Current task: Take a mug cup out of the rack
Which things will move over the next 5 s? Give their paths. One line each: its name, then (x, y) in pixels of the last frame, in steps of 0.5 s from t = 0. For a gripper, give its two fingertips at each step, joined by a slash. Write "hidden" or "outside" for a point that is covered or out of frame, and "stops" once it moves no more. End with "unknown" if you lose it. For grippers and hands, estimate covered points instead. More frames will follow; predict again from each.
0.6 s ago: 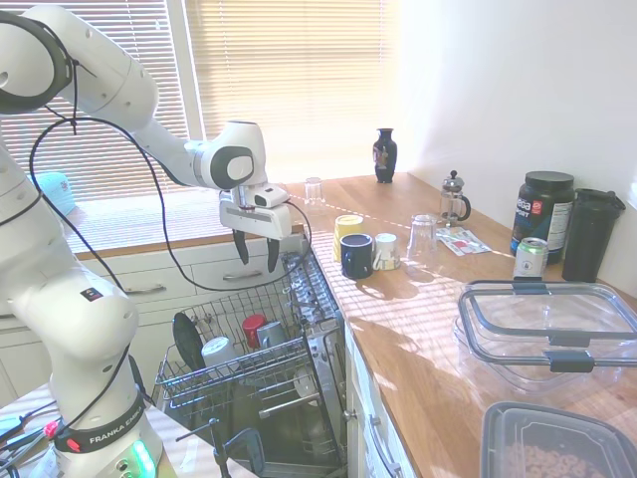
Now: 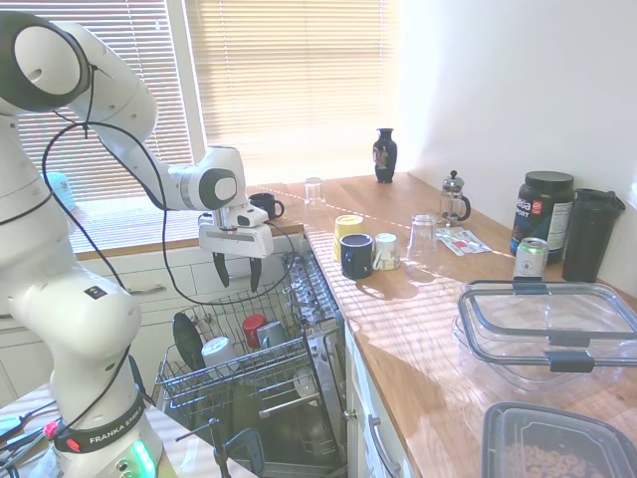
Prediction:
gray-blue mug: (272, 337) (272, 337) (272, 337) (272, 337) (272, 337) (272, 337) (272, 336) (274, 334) (274, 327) (269, 305) (270, 275)
gripper: (255, 290)/(229, 285) (255, 311)/(228, 311) (265, 326)/(239, 329) (276, 340)/(251, 345) (280, 344)/(255, 349) (277, 344)/(255, 348) (273, 353)/(261, 355) (271, 354)/(267, 354) (271, 348)/(270, 348) (269, 319)/(268, 319) (246, 303)/(245, 303)

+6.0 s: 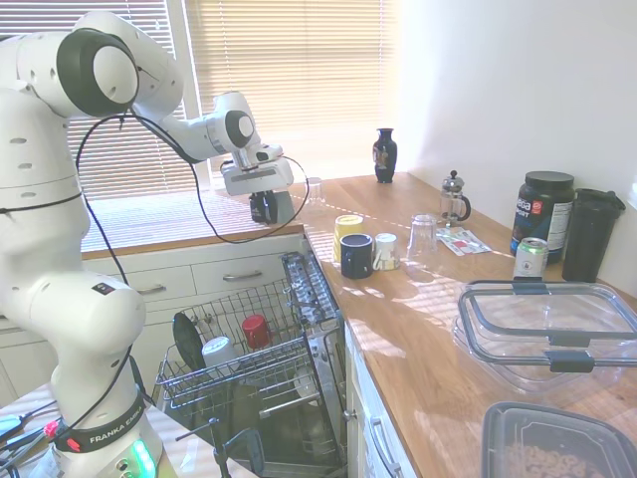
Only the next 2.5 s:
gray-blue mug: (280, 207) (306, 209) (316, 227) (330, 233) stops
gripper: (274, 221)/(273, 221) (300, 222)/(300, 222) (311, 239)/(310, 239) (327, 247)/(326, 247) (328, 244)/(328, 244) (329, 234)/(321, 234)

